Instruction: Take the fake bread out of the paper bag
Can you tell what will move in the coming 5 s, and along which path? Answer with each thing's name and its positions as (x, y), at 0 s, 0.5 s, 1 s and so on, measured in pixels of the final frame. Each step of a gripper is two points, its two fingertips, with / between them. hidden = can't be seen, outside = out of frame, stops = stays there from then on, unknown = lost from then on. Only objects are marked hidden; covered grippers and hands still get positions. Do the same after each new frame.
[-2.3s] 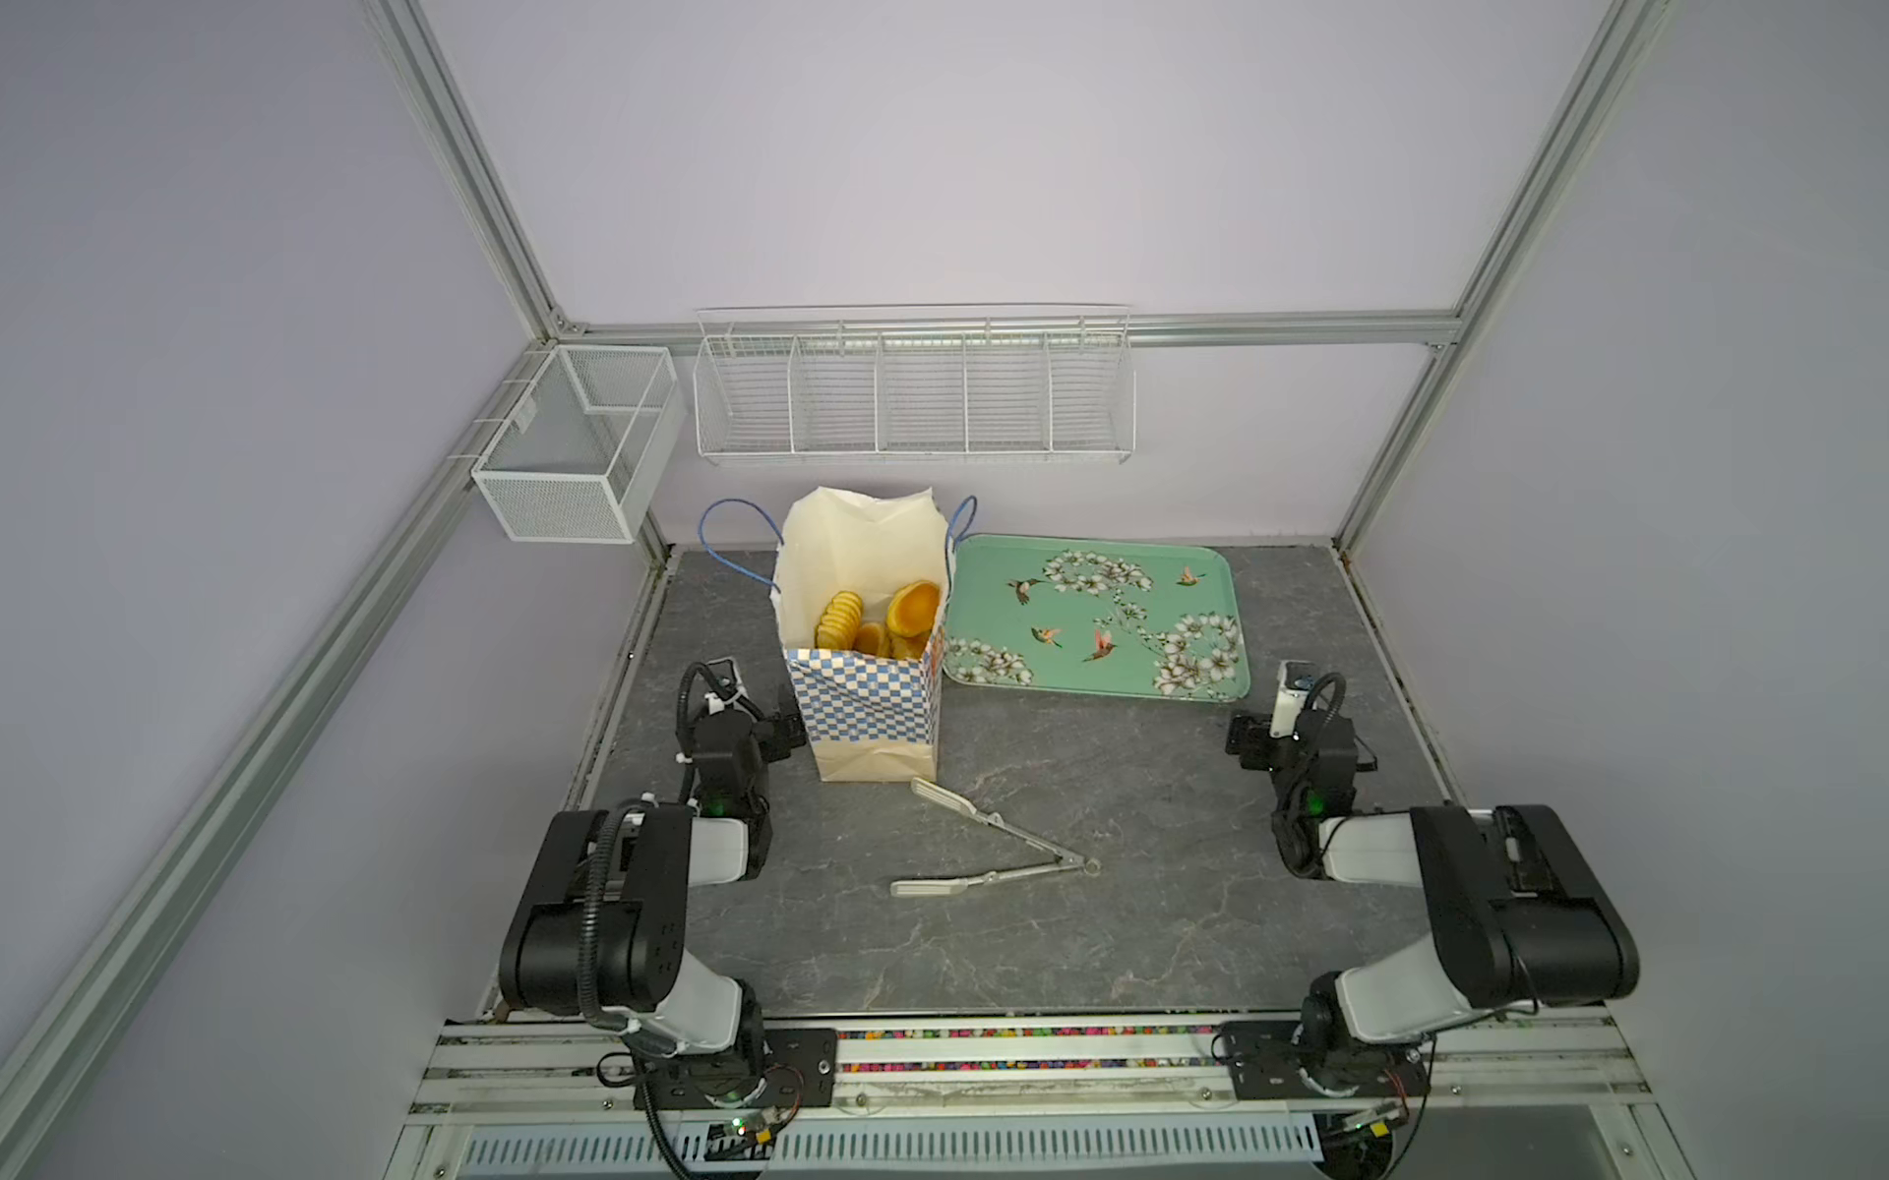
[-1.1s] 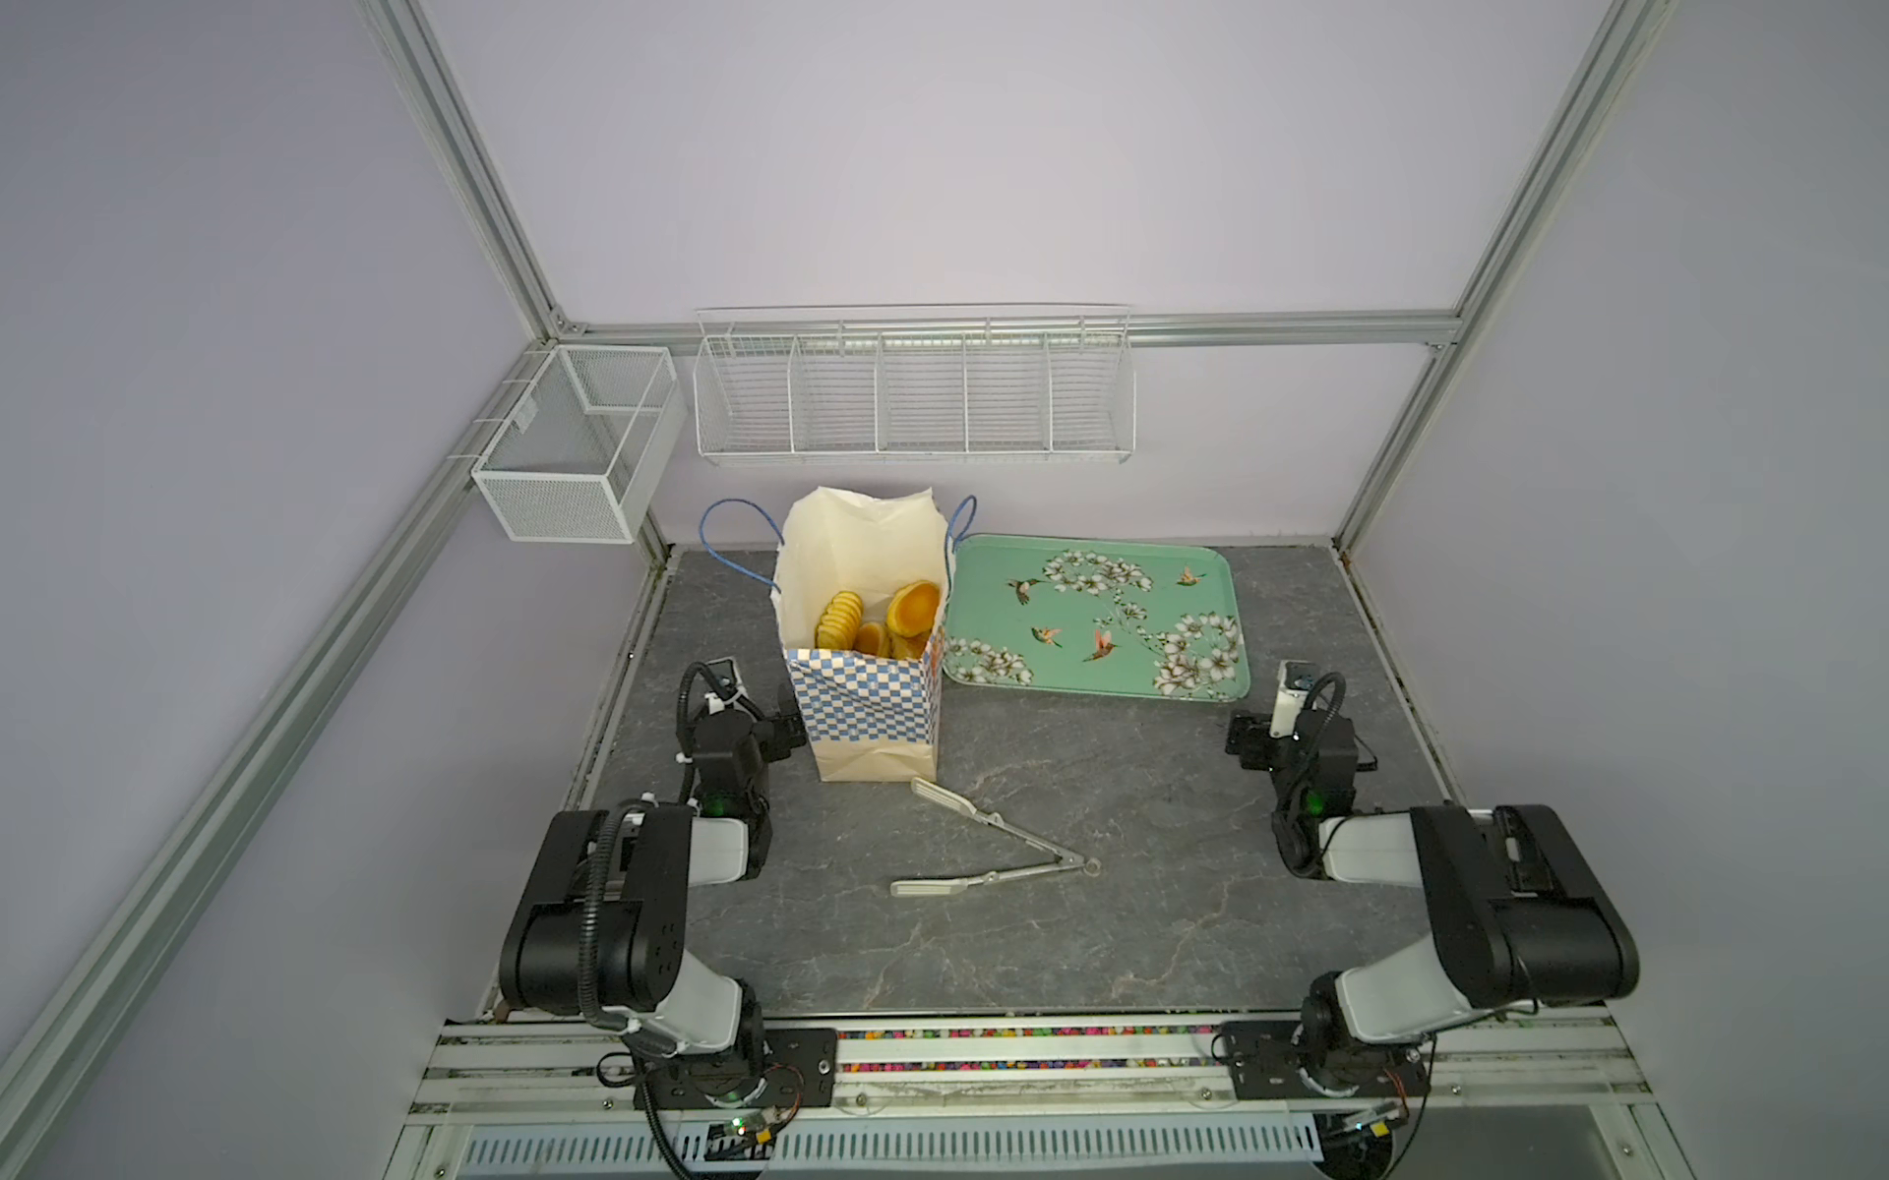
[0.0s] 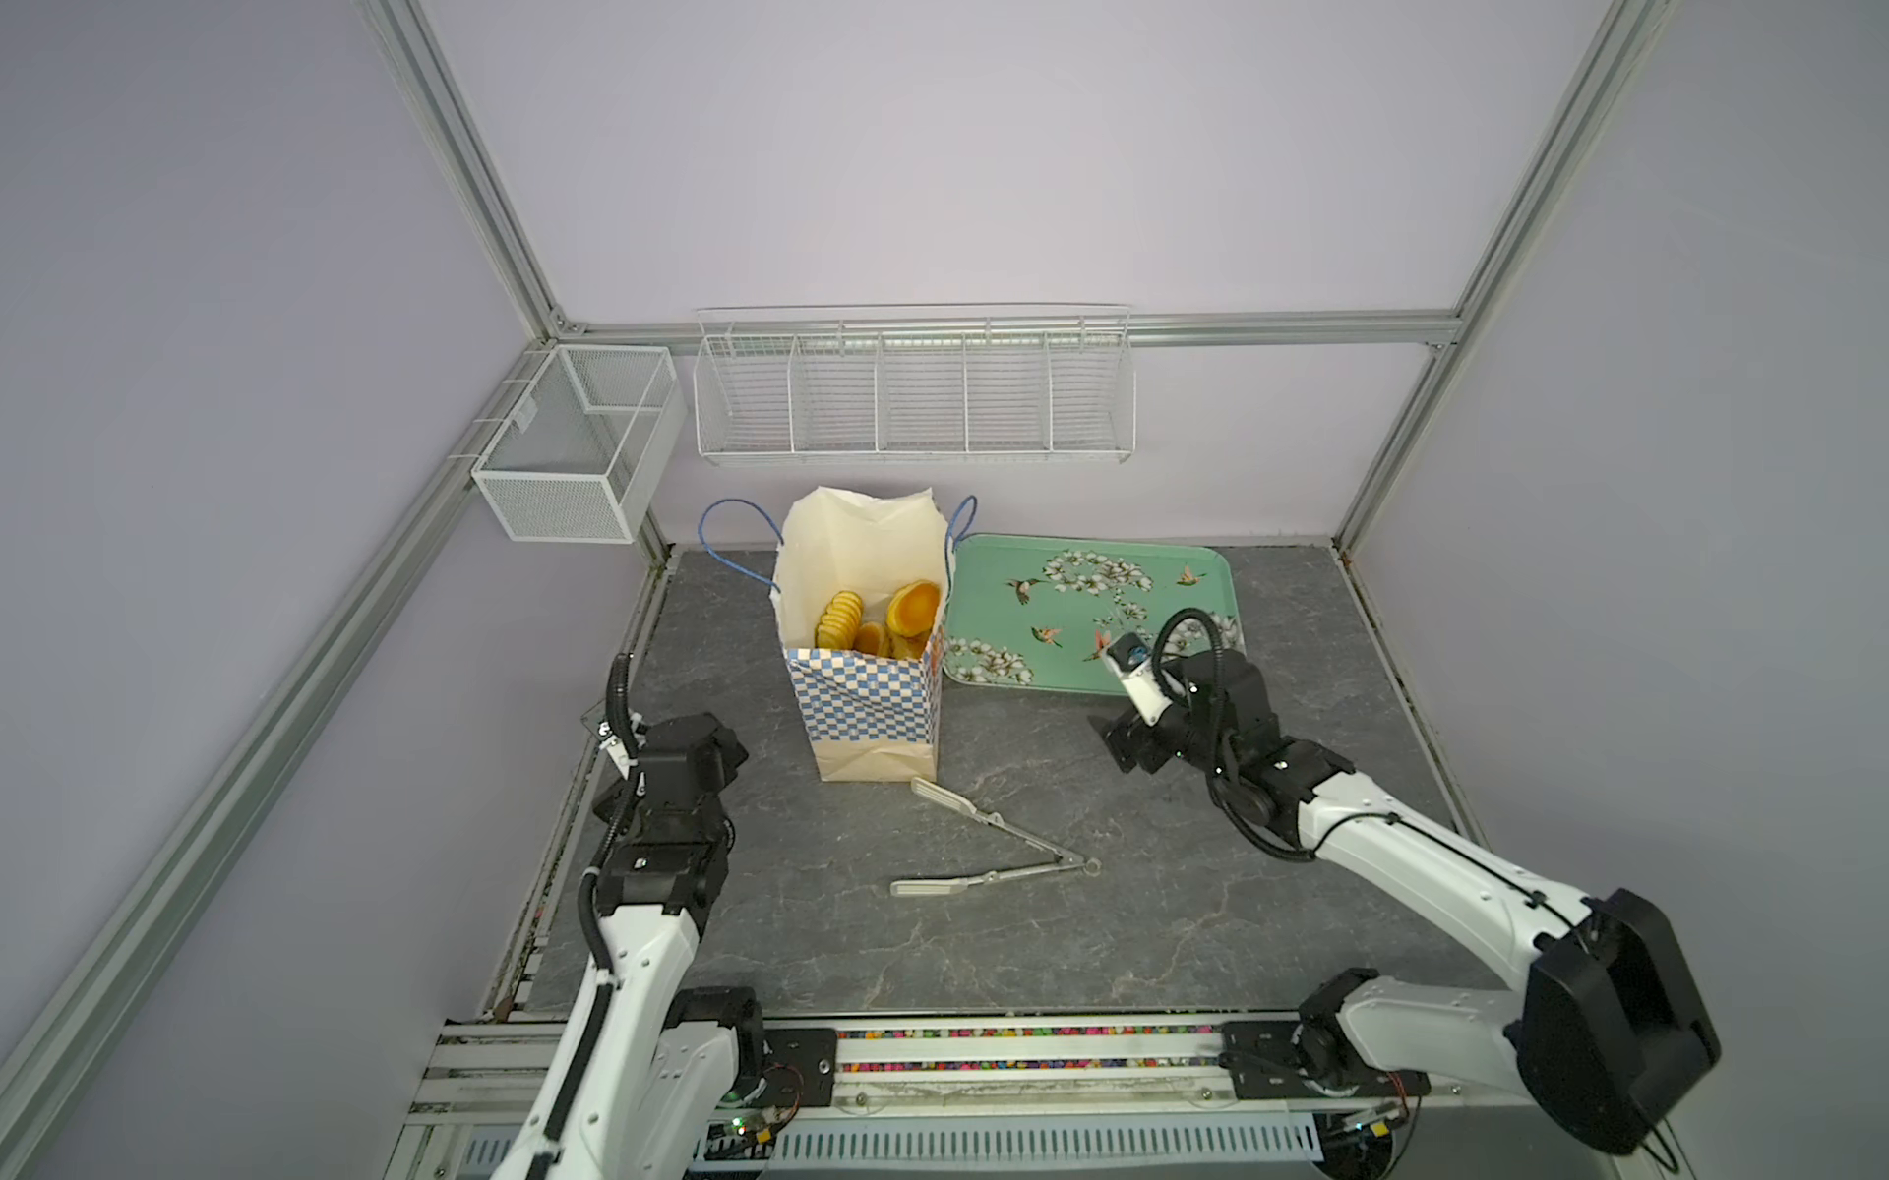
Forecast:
cream slotted tongs: (992, 847) (992, 847) (992, 847) (995, 854) (1007, 855) (1031, 843) (1049, 802) (1043, 755) (1031, 735) (1019, 737) (1016, 735)
robot's left gripper: (625, 782)/(696, 724) (693, 838)/(747, 783) (728, 831)/(782, 780) (727, 821)/(783, 772) (724, 813)/(782, 765) (736, 806)/(789, 763) (807, 758)/(848, 740) (953, 730)/(985, 757) (1005, 687)/(1017, 729) (1015, 686)/(1017, 708) (1017, 691)/(1018, 698)
robot's right gripper: (1090, 721)/(1140, 676) (1058, 869)/(1071, 804) (1034, 889)/(1045, 827) (1021, 891)/(1033, 834) (1033, 890)/(1038, 869) (1052, 865)/(1058, 851) (1072, 836)/(1080, 824) (1065, 785)/(1073, 774) (1042, 784)/(1045, 772) (1027, 790)/(1028, 779) (1024, 792)/(1024, 781)

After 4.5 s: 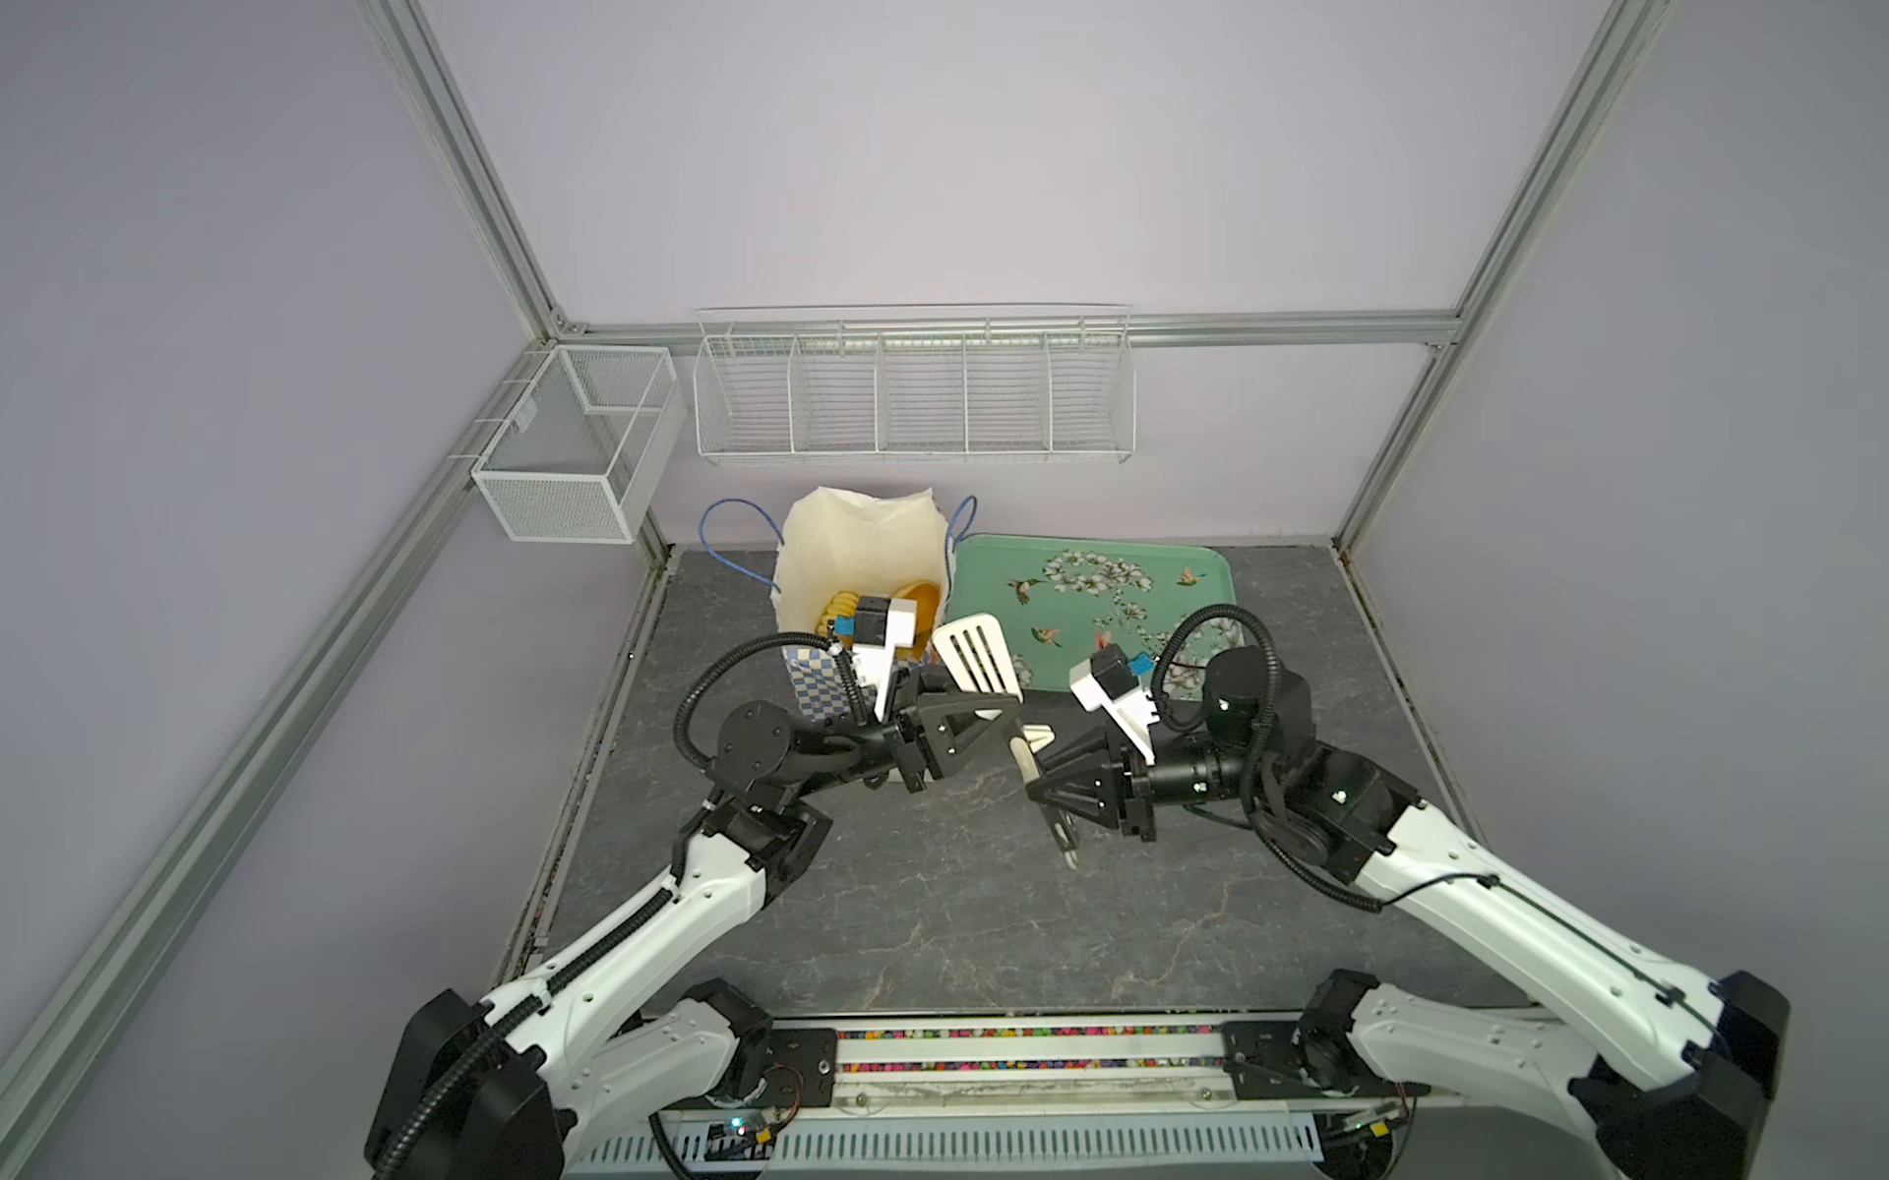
checkered paper bag: (868, 640) (868, 640) (868, 640) (868, 640) (868, 640) (868, 640) (868, 640) (865, 638) (861, 636) (837, 639) (819, 665)
cream slotted tongs: (1018, 737) (1015, 735) (1012, 732) (1018, 721) (1029, 717) (1091, 681) (1119, 663) (1120, 658) (1110, 658) (1104, 653) (1099, 671)
round fake bread: (912, 617) (912, 617) (912, 617) (912, 617) (912, 617) (912, 617) (912, 617) (910, 616) (908, 614) (881, 621) (852, 648)
fake croissant: hidden hidden hidden hidden hidden hidden (874, 643) (871, 642) (867, 641) (837, 645) (819, 678)
robot's left gripper: (1016, 687)/(1018, 707) (1017, 691)/(1018, 697) (1013, 686)/(1014, 693) (1016, 674)/(1017, 682) (1028, 669)/(1028, 676) (993, 607)/(1008, 634) (742, 569)/(804, 552) (756, 598)/(812, 582) (793, 576)/(797, 575) (751, 574)/(754, 574) (768, 608)/(771, 608)
robot's right gripper: (1027, 791)/(1028, 780) (1024, 792)/(1024, 780) (1015, 776)/(1022, 737) (1008, 765)/(1012, 721) (1006, 770)/(1010, 733) (1048, 720)/(1055, 711) (1092, 685)/(1103, 678) (1088, 687)/(1100, 679) (1086, 692)/(1098, 683) (1079, 680)/(1092, 671) (1075, 699)/(1089, 689)

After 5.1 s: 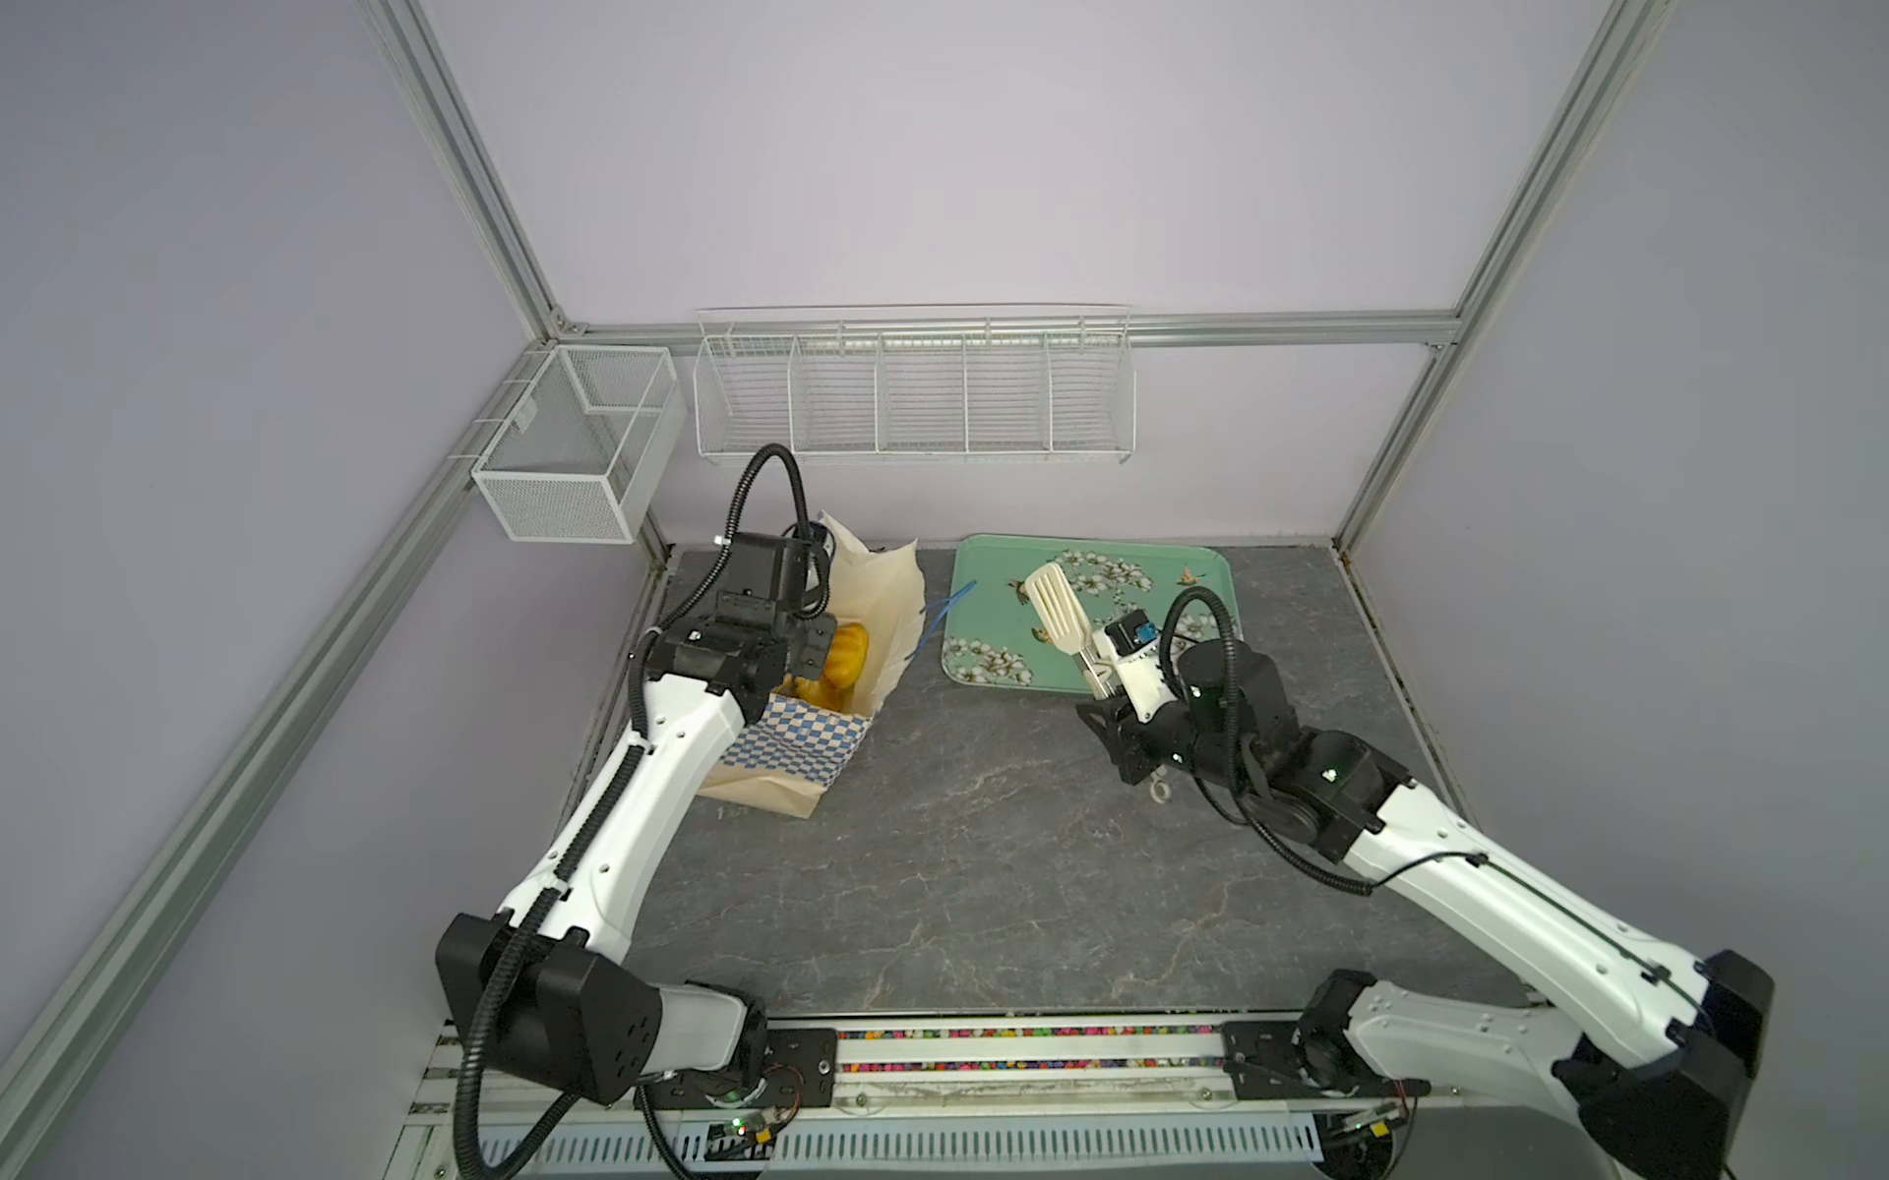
checkered paper bag: (815, 673) (864, 694) (874, 708) (799, 720) (815, 706) (861, 719) (875, 733) (877, 740) (881, 760) stops
cream slotted tongs: (1098, 676) (1119, 704) (1077, 735) (1043, 697) (1037, 699) (1008, 761) (989, 796) (975, 805) (958, 799) (951, 777) (939, 753)
ridged long fake bread: hidden (853, 646) (853, 655) (758, 658) hidden hidden (894, 702) (898, 706) stops
round fake bread: (844, 655) (907, 695) (926, 714) (839, 719) (836, 696) hidden hidden hidden (900, 743) stops
fake croissant: (815, 687) (868, 701) (885, 716) (795, 717) (792, 712) hidden hidden hidden (856, 749) stops
striped fake bread roll: hidden (829, 749) (836, 760) (755, 727) hidden hidden hidden hidden hidden hidden hidden
robot's left gripper: (793, 624)/(796, 625) (832, 635)/(836, 636) (836, 645)/(840, 646) (700, 624)/(704, 625) (771, 628)/(774, 629) (847, 646)/(850, 647) (875, 654)/(879, 655) (886, 666)/(889, 667) stops
robot's right gripper: (1078, 710)/(1092, 700) (1108, 738)/(1123, 727) (1051, 789)/(1065, 774) (1022, 736)/(1038, 721) (1022, 733)/(1038, 720) (990, 820)/(1006, 806) (978, 848)/(998, 836) (964, 856)/(989, 841) (953, 855)/(982, 838) (939, 819)/(969, 813) (908, 803)/(938, 803)

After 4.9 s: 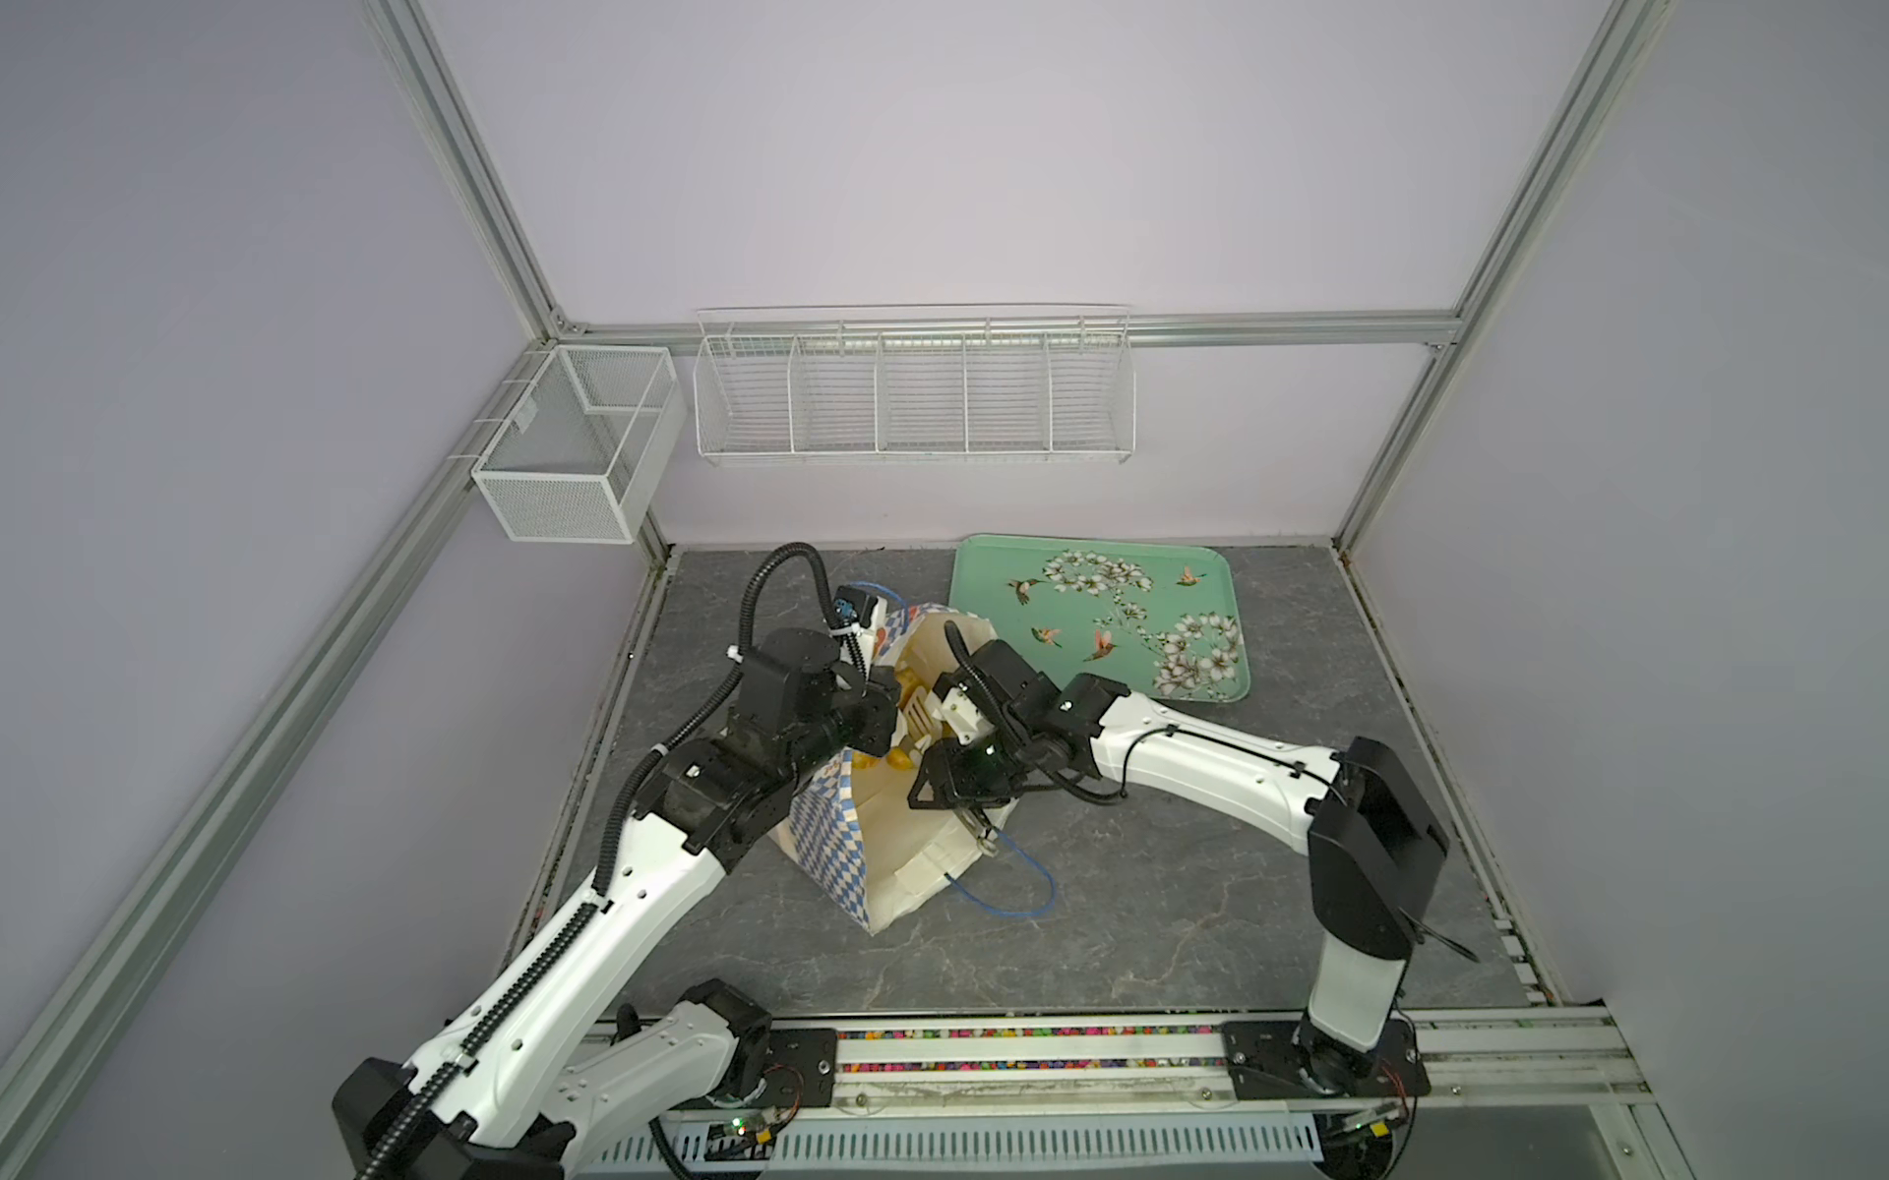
checkered paper bag: (888, 767) (888, 767) (888, 767) (892, 766) (897, 761) (887, 764) (880, 749) (878, 732) (868, 719) stops
cream slotted tongs: (939, 752) (941, 755) (936, 743) (925, 732) (930, 732) (973, 761) (1015, 791) (1054, 779) (1146, 705) (1205, 655) (1213, 640)
ridged long fake bread: (909, 699) (912, 699) (912, 699) (912, 698) (912, 693) (917, 675) (927, 687) (961, 671) (1085, 604) (1167, 571) (1183, 591)
round fake bread: (906, 746) (906, 746) (906, 746) (907, 745) (912, 740) (915, 748) (912, 743) (926, 734) (906, 718) (894, 707) (892, 706)
fake croissant: (868, 746) (871, 746) (871, 746) (874, 746) hidden (871, 751) (871, 743) (887, 716) (868, 711) stops
striped fake bread roll: hidden hidden hidden hidden hidden hidden hidden (842, 745) (816, 755) (800, 760) (800, 759)
robot's left gripper: (887, 672)/(891, 673) (890, 672)/(893, 673) (889, 672)/(892, 673) (892, 674)/(895, 675) (887, 675)/(891, 676) (879, 668)/(882, 669) (870, 645)/(874, 646) (842, 636)/(845, 636) (822, 636)/(826, 636) stops
robot's right gripper: (911, 803)/(941, 803) (912, 799)/(941, 800) (900, 787)/(930, 792) (882, 779)/(910, 788) (893, 776)/(906, 780) (953, 799)/(964, 800) (996, 836)/(1007, 833) (1024, 834)/(1035, 829) (1104, 708)/(1115, 706) (1208, 704)/(1222, 704) (1233, 690)/(1245, 686)

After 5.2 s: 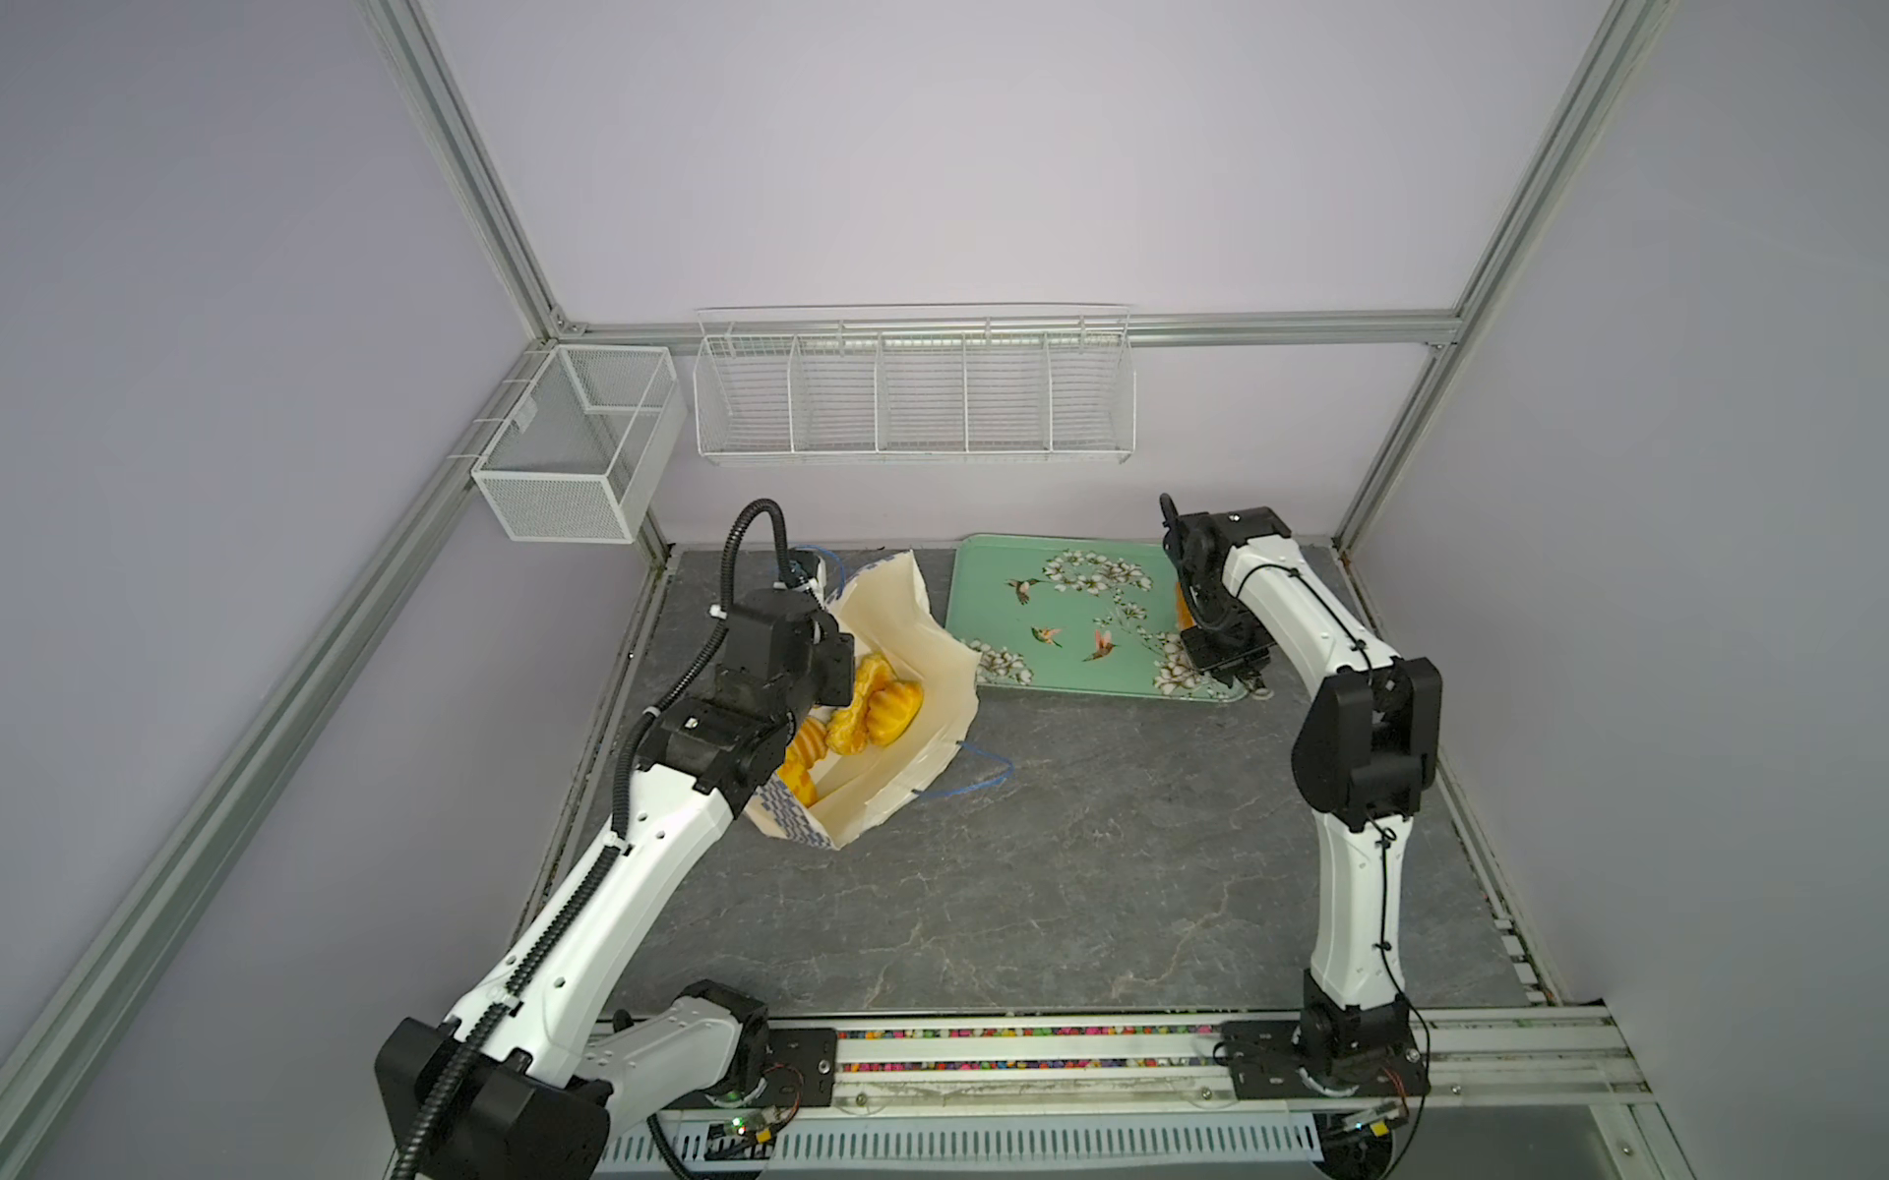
checkered paper bag: (859, 705) (859, 705) (859, 705) (859, 705) (859, 705) (861, 706) (867, 709) (876, 722) (873, 747) (859, 764) (860, 764)
cream slotted tongs: (1216, 634) (1198, 640) (1175, 637) (1173, 636) (1195, 622) (1210, 603) (1185, 625) (1115, 700) (1036, 767) (977, 801) (955, 773)
ridged long fake bread: (1190, 599) (1178, 608) (1142, 611) (1143, 610) (1162, 603) (1191, 585) (1195, 587) hidden (1195, 587) stops
robot's left gripper: (822, 637)/(826, 638) (823, 638)/(826, 638) (823, 638)/(826, 639) (823, 639)/(826, 639) (822, 641)/(825, 641) (822, 642)/(825, 642) (825, 650)/(829, 651) (849, 656)/(853, 657) (883, 663)/(887, 664) (885, 686)/(888, 687) (889, 685)/(893, 686)
robot's right gripper: (1232, 684)/(1248, 678) (1201, 689)/(1227, 681) (1157, 688)/(1182, 683) (1153, 693)/(1165, 691) (1182, 676)/(1193, 675) (1199, 649)/(1211, 649) (1192, 635)/(1204, 635) (1100, 738)/(1112, 734) (1006, 840)/(1017, 835) (958, 849)/(971, 845) (937, 822)/(960, 813)

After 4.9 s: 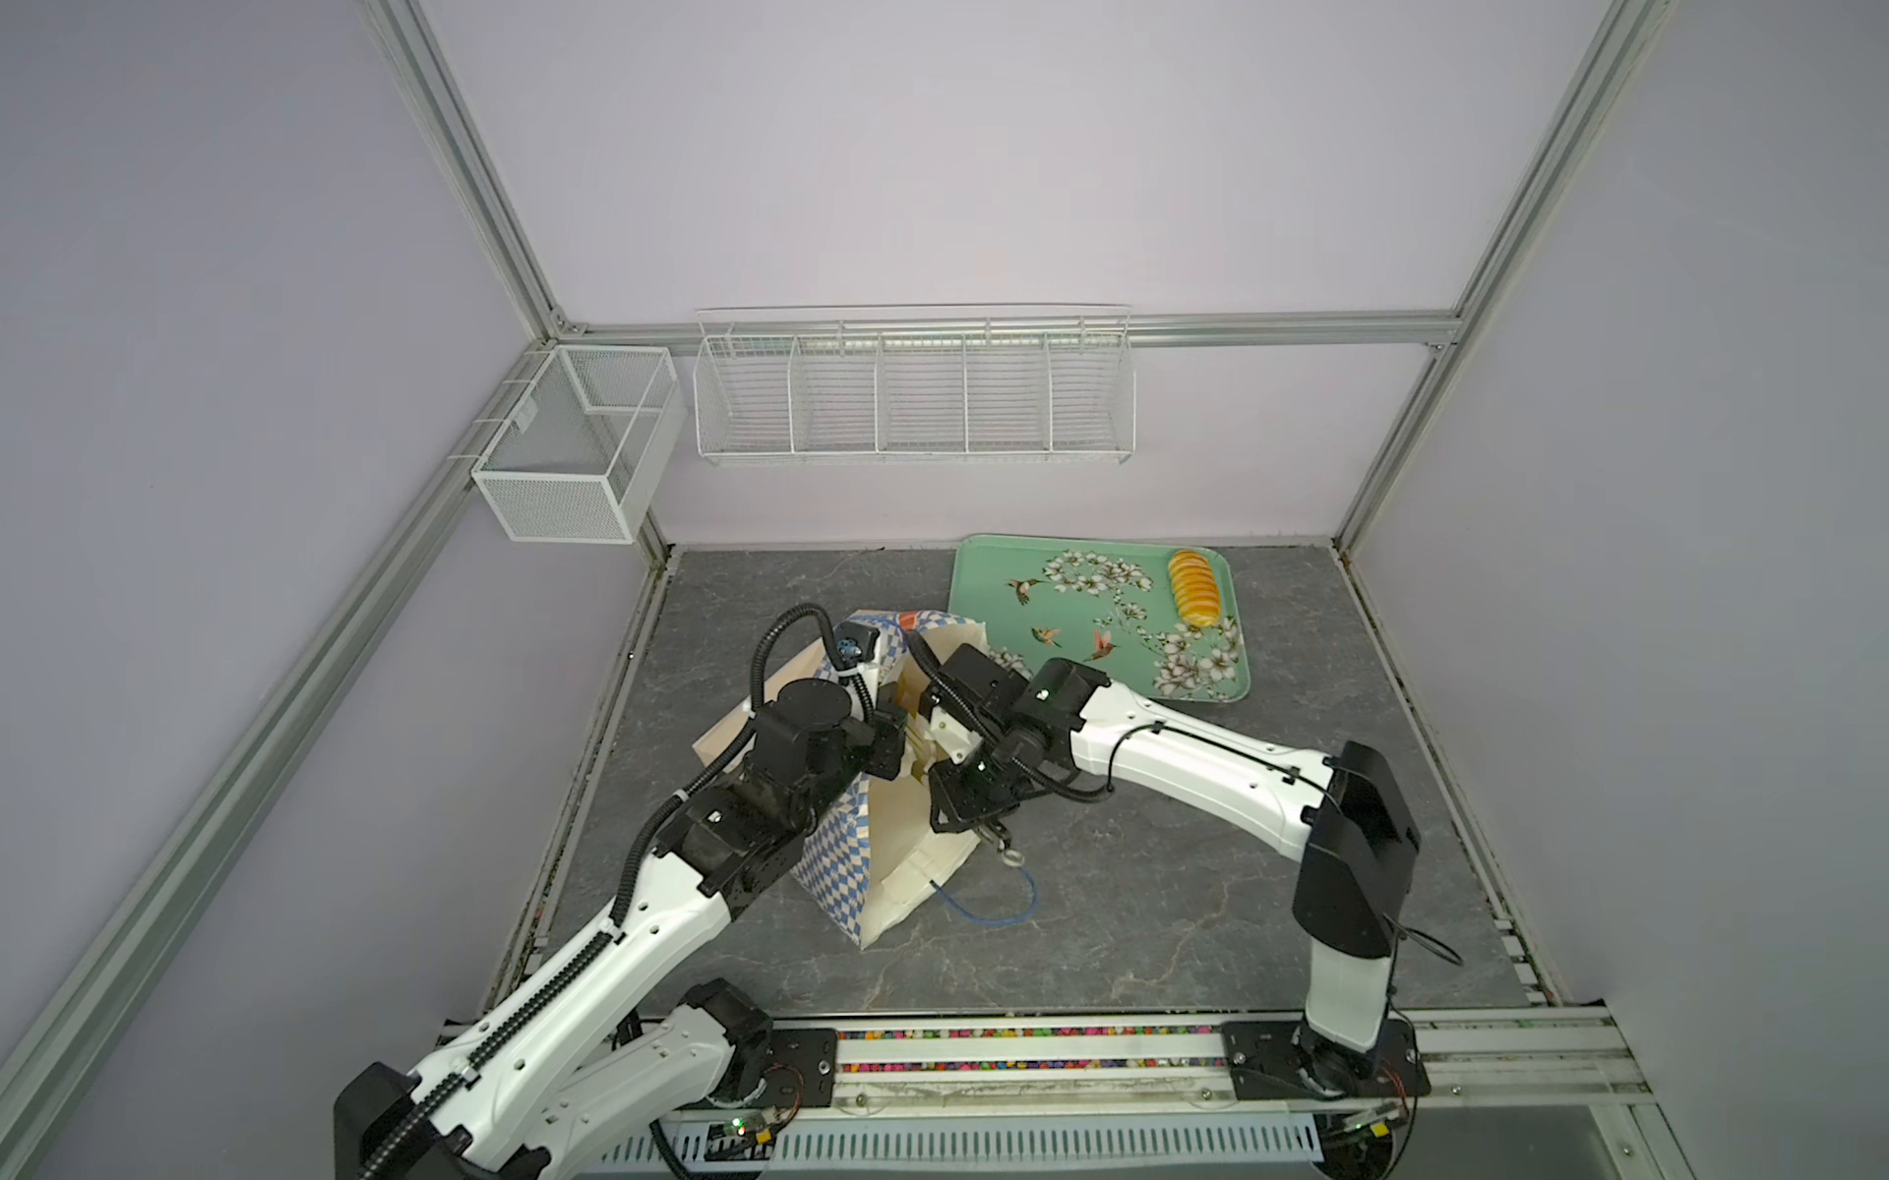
checkered paper bag: (859, 764) (871, 764) (877, 755) (878, 755) (880, 755) (882, 755) (890, 755) (896, 750) (895, 765) stops
cream slotted tongs: (956, 776) (948, 758) (943, 755) (950, 753) (950, 754) (950, 755) (938, 743) (931, 733) (963, 744) (990, 754) (1015, 763)
robot's right gripper: (936, 827)/(958, 819) (949, 809)/(975, 795) (960, 804)/(977, 793) (982, 800)/(992, 793) (944, 819)/(967, 807) (946, 815)/(976, 803) (933, 803)/(966, 796) (925, 794)/(942, 792) (956, 794)/(969, 792) (968, 809)/(980, 806) (1006, 813)/(1018, 808)

